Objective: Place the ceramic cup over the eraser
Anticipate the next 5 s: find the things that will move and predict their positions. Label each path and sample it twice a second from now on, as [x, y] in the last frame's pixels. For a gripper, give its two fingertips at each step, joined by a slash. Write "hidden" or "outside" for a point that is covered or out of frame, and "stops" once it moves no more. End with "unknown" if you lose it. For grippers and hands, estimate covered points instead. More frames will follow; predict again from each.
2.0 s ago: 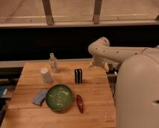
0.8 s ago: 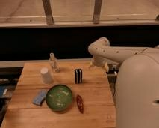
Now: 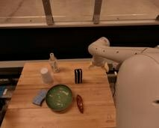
robot's right gripper: [90, 68]/[106, 70] [85, 65]/[101, 66] [67, 63]/[84, 63] [54, 71]/[71, 68] [54, 71]/[71, 68] [48, 73]/[65, 68] [35, 76]/[52, 69] [33, 79]/[48, 71] [34, 77]/[49, 70] [37, 77]/[51, 70] [41, 77]/[50, 72]

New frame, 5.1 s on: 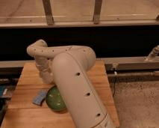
white ceramic cup: [47, 76] [47, 75] [48, 73] [48, 72] [53, 63] [61, 55] [70, 54] [80, 58] [82, 63] [80, 66] [77, 67]
small clear plastic bottle: hidden hidden hidden [55, 64] [56, 64] [55, 64] [51, 62] [53, 54] hidden hidden hidden
robot's right gripper: [42, 77]/[49, 73] [44, 76]/[45, 75] [42, 75]/[43, 74] [46, 71]/[46, 71] [53, 61]/[54, 61] [59, 51]/[60, 51] [69, 51]/[70, 51] [79, 55]/[80, 55] [81, 60]/[82, 60] [79, 63]/[80, 63] [76, 64]/[78, 64]

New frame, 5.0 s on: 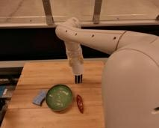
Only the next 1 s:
robot's right gripper: [76, 64]/[78, 64] [76, 64]/[78, 64] [75, 67]/[80, 65]

